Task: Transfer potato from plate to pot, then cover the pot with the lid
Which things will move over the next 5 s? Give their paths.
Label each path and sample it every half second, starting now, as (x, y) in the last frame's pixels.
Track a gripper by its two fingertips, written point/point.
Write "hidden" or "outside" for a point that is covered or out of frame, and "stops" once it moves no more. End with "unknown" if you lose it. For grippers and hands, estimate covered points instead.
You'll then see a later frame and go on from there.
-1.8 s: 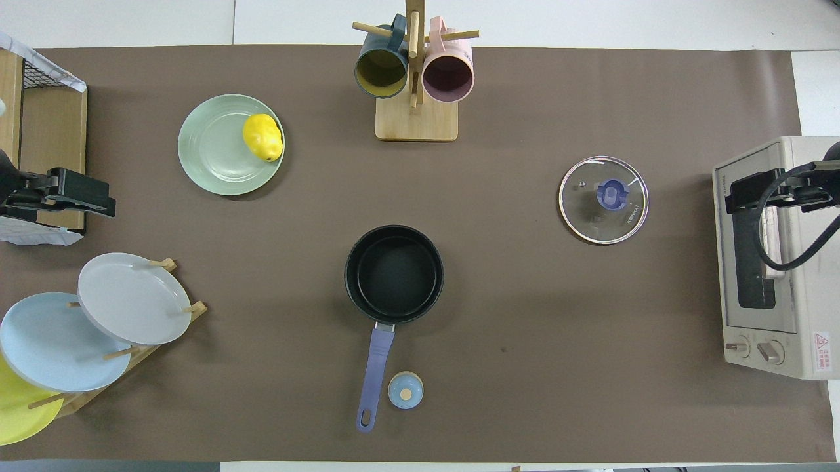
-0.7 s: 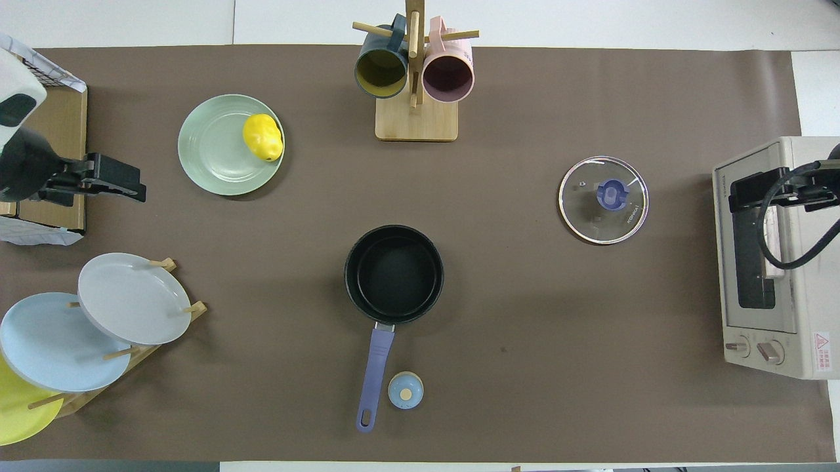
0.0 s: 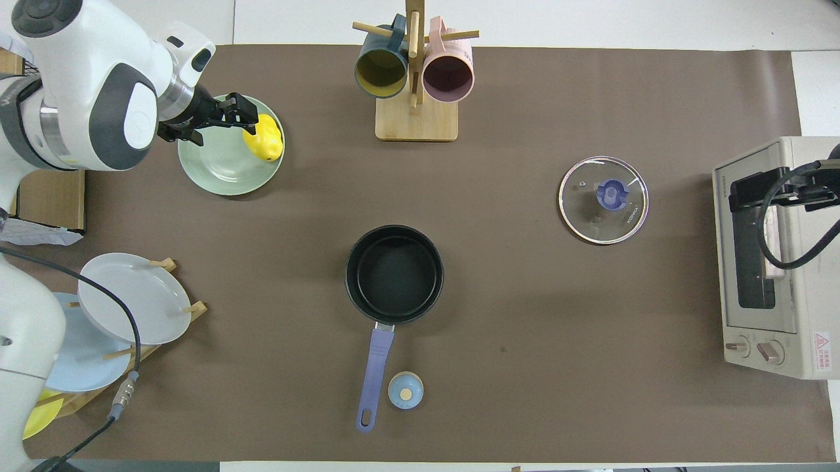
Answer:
yellow potato: (262, 136) (262, 136) (262, 136) (262, 136) (261, 139) (247, 134) (267, 169) (338, 230) (365, 253) (381, 269) (386, 279)
robot's left gripper: (249, 127)/(200, 138) (273, 116)/(228, 130) (278, 122)/(235, 137) (279, 125)/(239, 141) (271, 127)/(243, 138) (264, 121)/(235, 132) (246, 132)/(207, 149) (371, 219)/(334, 234) (391, 241)/(358, 253) (395, 255)/(364, 265) (402, 265)/(371, 273)
robot's right gripper: (807, 202)/(735, 204) (809, 202)/(737, 203) (794, 185)/(724, 187) (715, 183)/(656, 192) (667, 173)/(616, 184) (644, 178)/(596, 188) (633, 178)/(587, 188) (630, 179)/(585, 191) (628, 182)/(585, 198) stops

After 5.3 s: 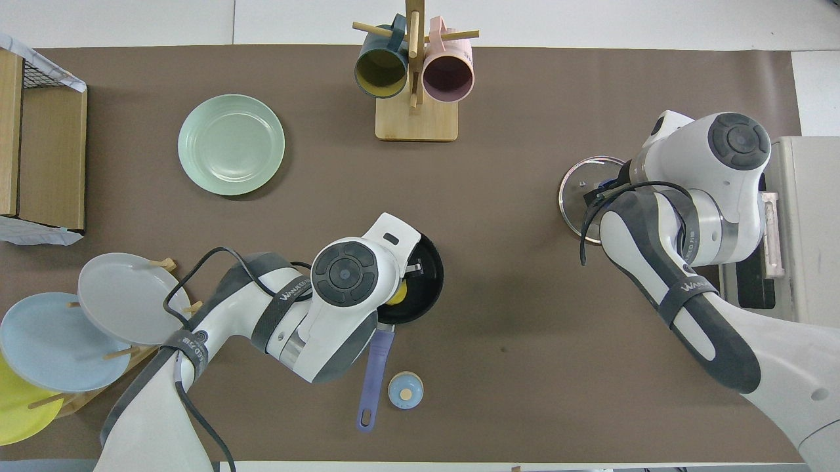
glass lid with blue knob: (602, 199) (603, 199) (604, 199) (605, 197) (497, 225) (419, 274) (412, 277) hidden hidden hidden hidden
robot's left gripper: (402, 269)/(372, 276) (407, 267)/(369, 275) (405, 261)/(358, 268) (364, 235)/(306, 243) (215, 196)/(148, 205) (144, 212)/(74, 213) (132, 214)/(59, 215) (133, 202)/(61, 203) stops
robot's right gripper: (625, 186)/(591, 200) (622, 188)/(593, 199) (622, 187)/(593, 199) (619, 181)/(588, 193) (521, 215)/(483, 220) (442, 271)/(403, 271) (425, 279)/(387, 279) (424, 275)/(386, 275) stops

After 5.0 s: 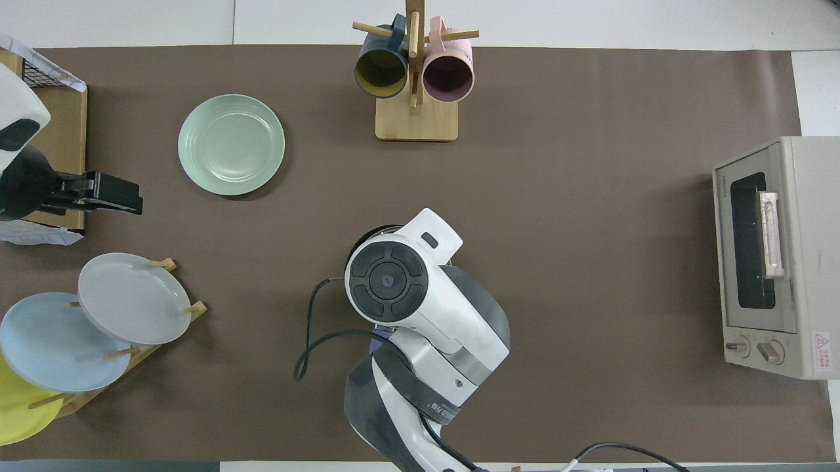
robot's right gripper: (419, 272)/(383, 274) (417, 270)/(381, 271) (409, 273)/(373, 275) (411, 271)/(375, 273) (409, 267)/(373, 270) (409, 267)/(373, 270) (417, 264)/(365, 267) (476, 214)/(417, 219) (661, 197)/(588, 207) (742, 208)/(666, 213) (761, 208)/(684, 210)

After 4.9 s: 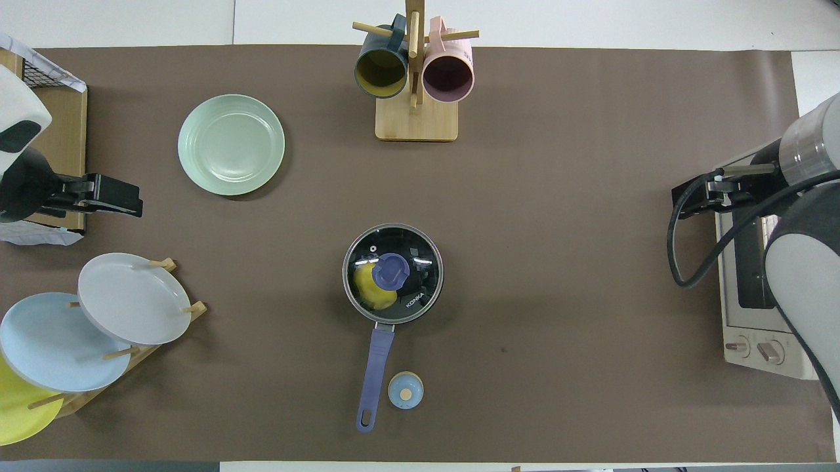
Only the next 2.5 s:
robot's right gripper: (758, 208)/(682, 210) (777, 206)/(700, 208) (783, 206)/(706, 208) (797, 206)/(720, 207) (816, 205)/(740, 208) (807, 205)/(733, 208)

